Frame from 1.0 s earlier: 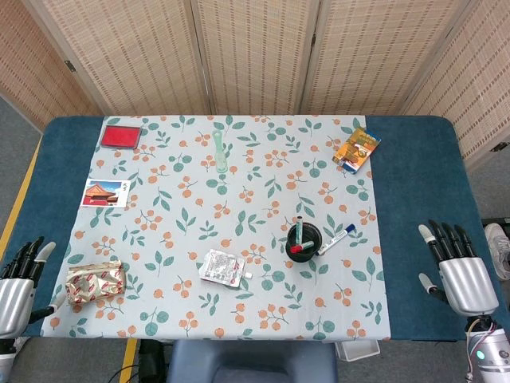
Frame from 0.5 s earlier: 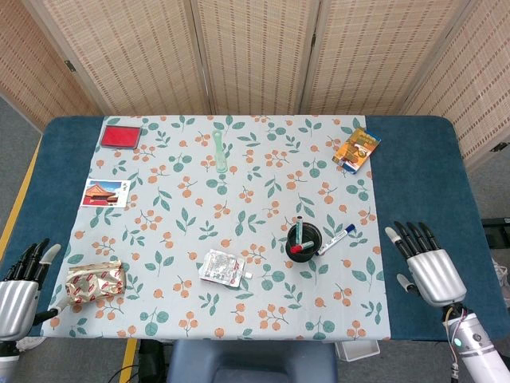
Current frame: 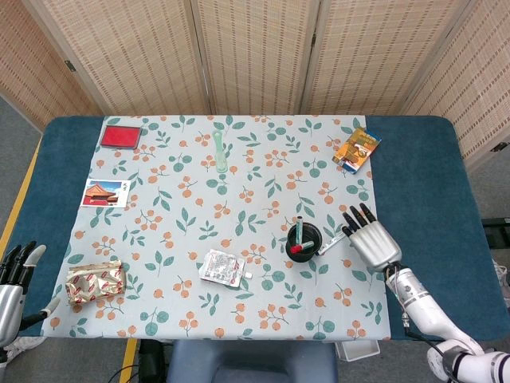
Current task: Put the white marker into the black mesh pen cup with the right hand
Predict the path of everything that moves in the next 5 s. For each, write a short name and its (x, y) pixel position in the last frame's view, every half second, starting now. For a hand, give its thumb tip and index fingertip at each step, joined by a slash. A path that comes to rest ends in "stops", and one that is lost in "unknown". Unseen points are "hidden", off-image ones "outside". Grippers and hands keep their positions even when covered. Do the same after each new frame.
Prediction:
white marker with blue cap: (335, 240) (335, 240) (335, 240) (335, 240) (335, 240) (338, 244) (334, 245) (321, 245) (304, 244) stops
right robot hand: (353, 250)/(343, 228) (335, 249)/(326, 229) (331, 247)/(325, 231) (331, 247)/(326, 234) (331, 247)/(326, 237) (335, 250)/(329, 238) (335, 250)/(330, 236) (321, 251)/(321, 238) (310, 248)/(309, 226) (321, 242)/(322, 199) (333, 241)/(342, 186)

